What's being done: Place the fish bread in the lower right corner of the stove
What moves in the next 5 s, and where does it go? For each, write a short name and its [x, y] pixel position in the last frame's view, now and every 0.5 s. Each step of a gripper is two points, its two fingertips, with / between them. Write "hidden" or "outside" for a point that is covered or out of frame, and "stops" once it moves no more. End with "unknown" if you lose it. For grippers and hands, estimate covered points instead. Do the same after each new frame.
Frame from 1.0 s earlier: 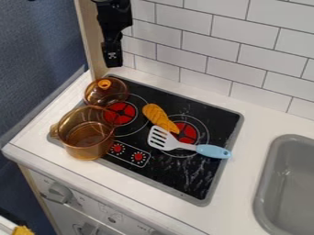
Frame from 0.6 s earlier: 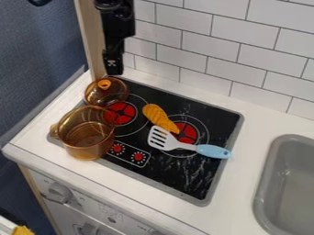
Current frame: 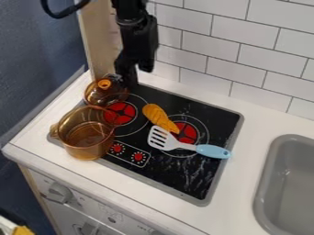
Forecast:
orange fish-shaped bread: [160, 118] [160, 118] [161, 117] [162, 114] [160, 99] [156, 74] [161, 75] [177, 111] [189, 156] [194, 174] [197, 180]
black robot gripper: [130, 87]/[146, 70] [143, 104]/[163, 90] [149, 111]/[164, 99] [153, 113]/[164, 103] [149, 96]/[160, 87] [143, 72]/[154, 62] [146, 75]/[157, 64] [160, 110]/[172, 97] [171, 152]/[184, 138] [178, 170]/[190, 156] [174, 182]/[193, 157]

